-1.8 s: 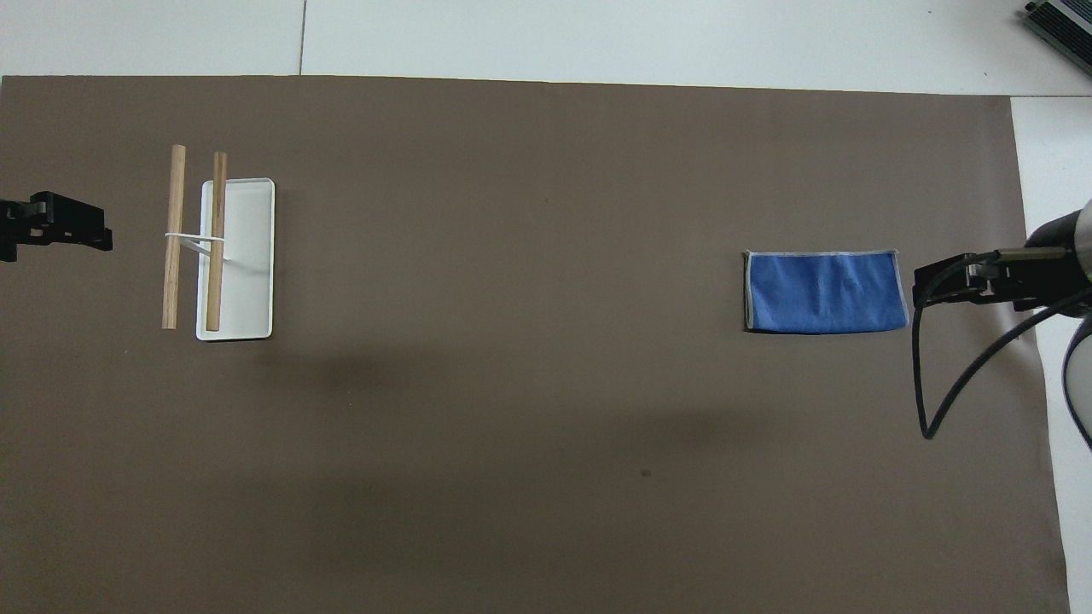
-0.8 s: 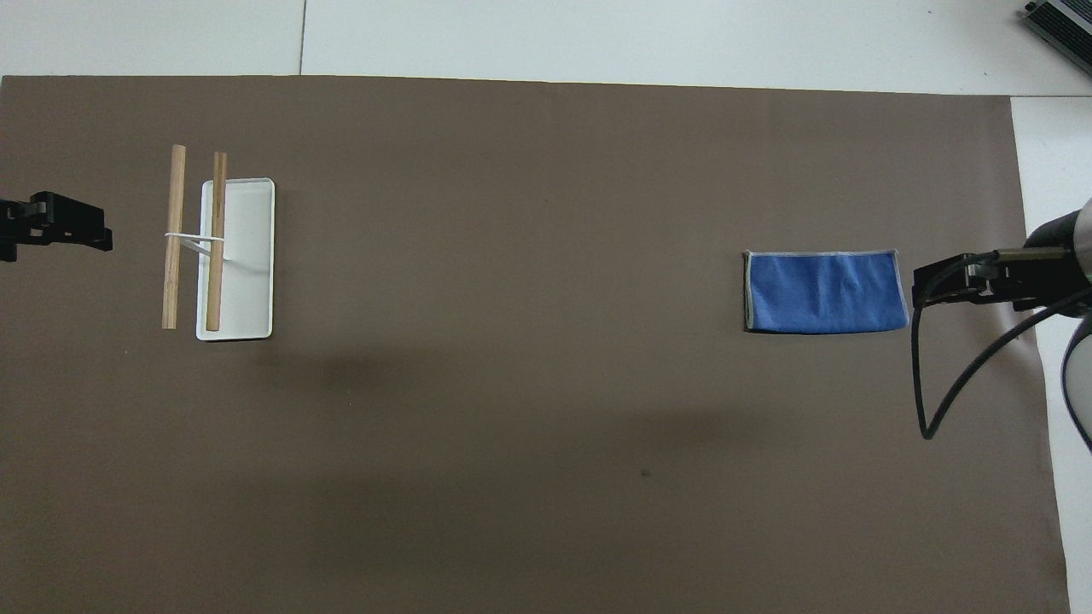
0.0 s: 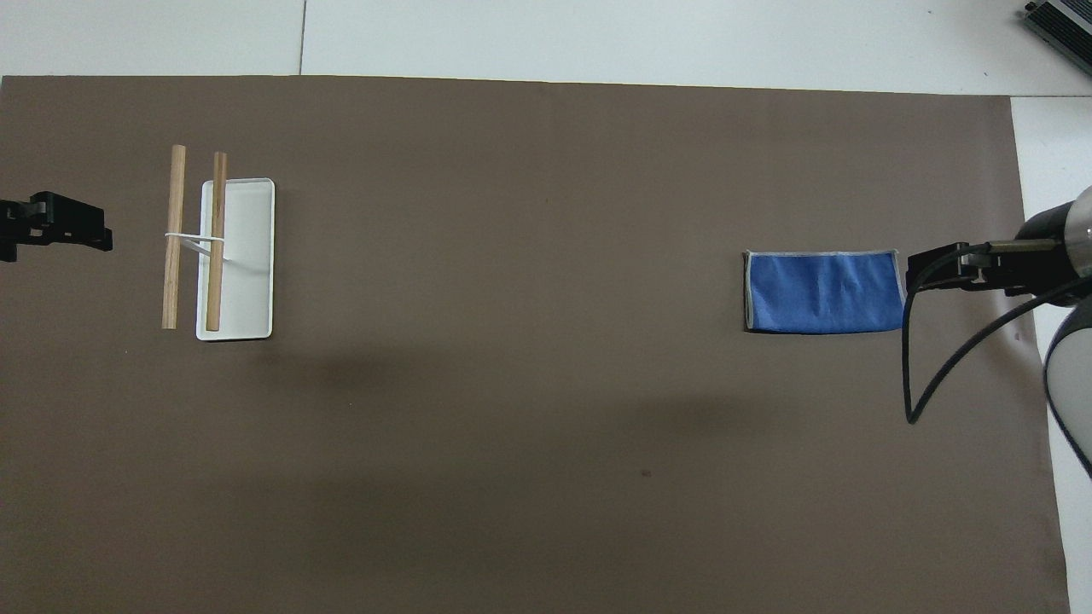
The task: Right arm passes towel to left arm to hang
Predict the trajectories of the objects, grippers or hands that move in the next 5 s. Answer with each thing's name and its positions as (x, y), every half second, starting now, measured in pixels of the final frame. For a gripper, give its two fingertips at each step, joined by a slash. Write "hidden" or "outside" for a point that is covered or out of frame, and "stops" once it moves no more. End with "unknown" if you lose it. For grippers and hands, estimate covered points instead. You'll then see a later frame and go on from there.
blue folded towel: (826, 292) (826, 292) (826, 292) (826, 292) (826, 292) (826, 292) (825, 291) (823, 287) (812, 283) (786, 277) (749, 251)
robot's right gripper: (1012, 287)/(917, 283) (967, 278)/(883, 274) (922, 286)/(847, 283) (908, 275)/(840, 274) (886, 278)/(823, 278) (881, 284)/(821, 285) (868, 287)/(810, 288) (850, 283)/(821, 284) (836, 283)/(832, 283) (812, 270)/(807, 270) (776, 242)/(772, 242)

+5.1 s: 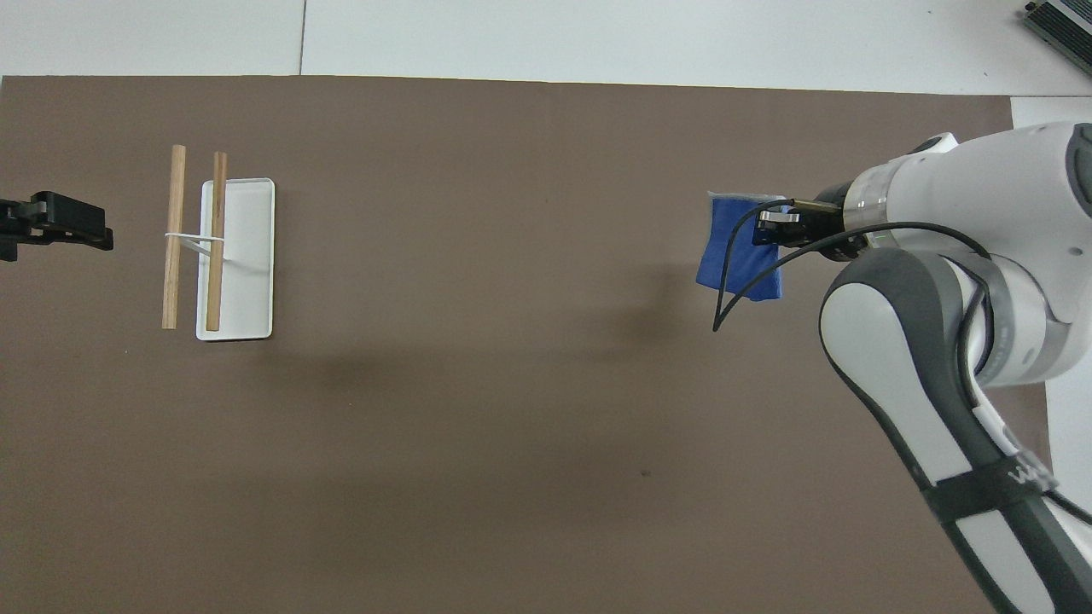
blue folded towel: (744, 247) (635, 250) (553, 269) (509, 291) (482, 314) (474, 317) (482, 317) (495, 314) stops
robot's left gripper: (102, 239)/(12, 250) (106, 237)/(15, 248) (191, 183)/(127, 227) (330, 165)/(288, 225) (423, 220)/(383, 286) (427, 248)/(397, 321) (422, 291)/(400, 373) (460, 332)/(454, 413) (443, 294)/(458, 376) (424, 253)/(452, 334) (433, 255)/(460, 334)
robot's right gripper: (768, 240)/(763, 239) (656, 240)/(652, 239) (580, 258)/(575, 256) (534, 278)/(530, 276) (504, 300)/(499, 298) (499, 300)/(494, 297) (506, 300)/(502, 298) (514, 296)/(509, 293) stops

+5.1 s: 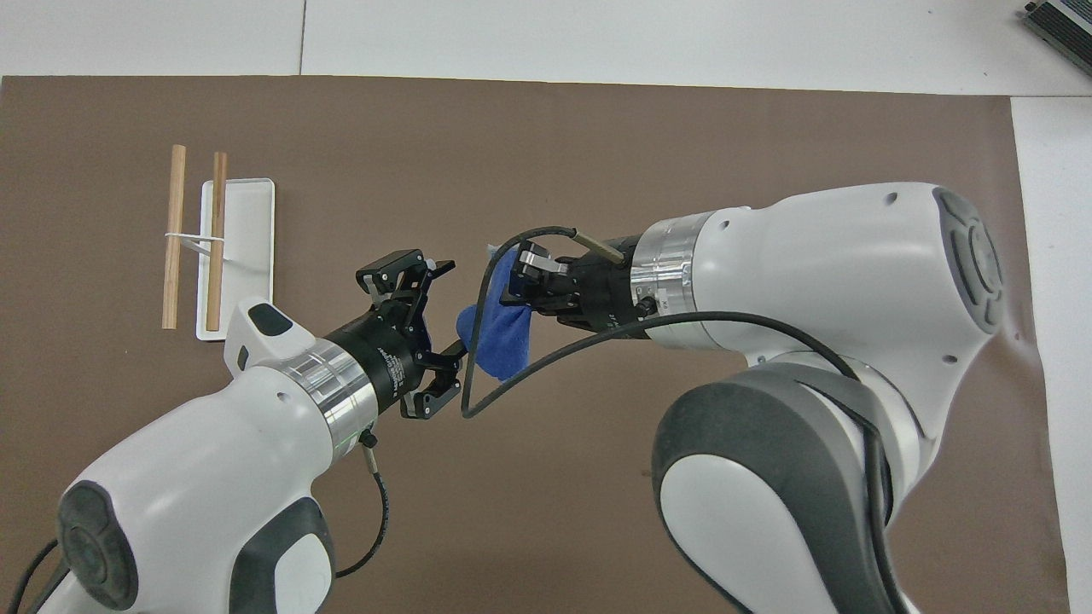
blue folded towel: (498, 317) (498, 317) (500, 320) (494, 320) (454, 309) (351, 296) (214, 268) (189, 255) (191, 237) (183, 235) (193, 238)
robot's left gripper: (443, 262)/(466, 338) (459, 279)/(469, 328) (474, 308)/(474, 330) (474, 323)/(473, 325) (444, 305)/(444, 307) (314, 265)/(314, 267) (144, 244)/(144, 246) (105, 201)/(105, 203) (118, 181)/(118, 183) (93, 190)/(93, 192) (116, 219)/(116, 221)
robot's right gripper: (514, 295)/(510, 293) (515, 295)/(510, 292) (516, 295)/(510, 292) (519, 298)/(507, 290) (566, 322)/(513, 290) (678, 305)/(608, 269) (772, 287)/(694, 258) (804, 282)/(720, 261) (847, 273)/(760, 257) (886, 271)/(797, 259) (935, 280)/(845, 267)

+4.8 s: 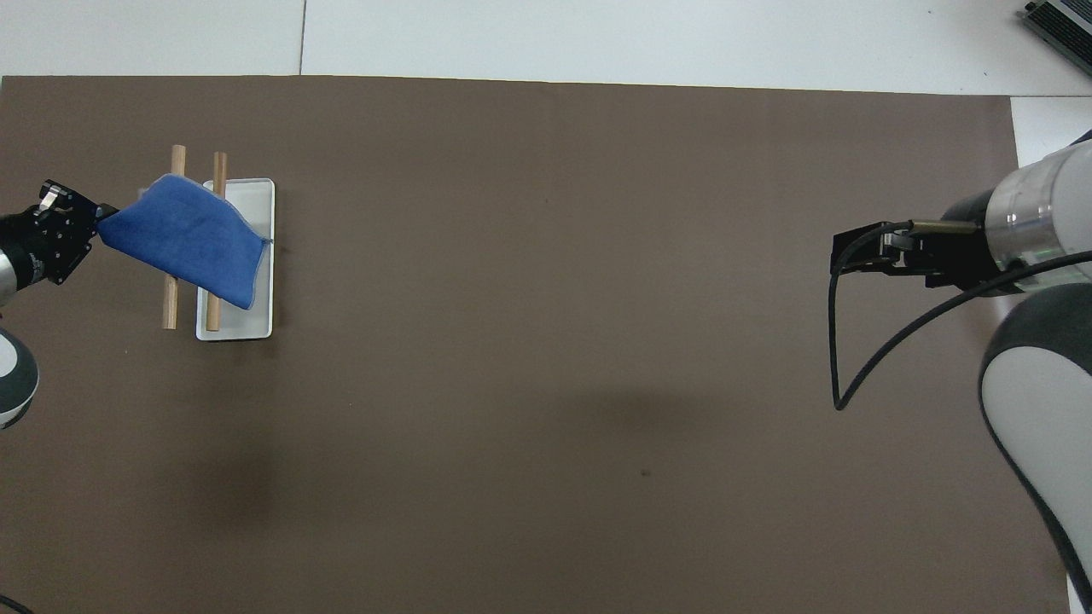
blue folded towel: (189, 237) (200, 239) (203, 241) stops
robot's left gripper: (107, 208)/(107, 210) (129, 238)/(129, 240) (136, 248)/(136, 250) (143, 256)/(143, 258) (148, 258)/(147, 263) (147, 241)/(137, 275) (110, 222)/(95, 255) (80, 217)/(54, 247) (75, 224)/(35, 249) (127, 238)/(77, 256) (145, 246)/(93, 264)
robot's right gripper: (927, 276)/(837, 264) (961, 281)/(865, 271) (963, 282)/(865, 272) (960, 288)/(863, 282) (962, 296)/(864, 290) stops

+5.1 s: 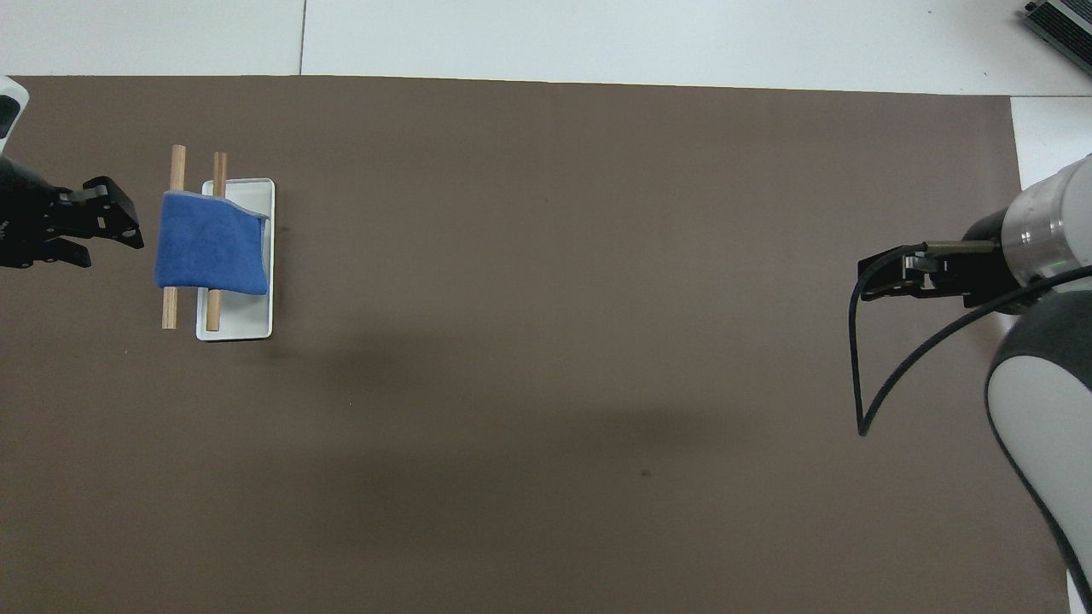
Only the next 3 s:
robot's left gripper: (137, 248)/(86, 266) (124, 255)/(70, 274) (124, 257)/(68, 270) (101, 257)/(44, 264) (81, 241)/(20, 247) (99, 240)/(25, 247) (111, 232)/(13, 240)

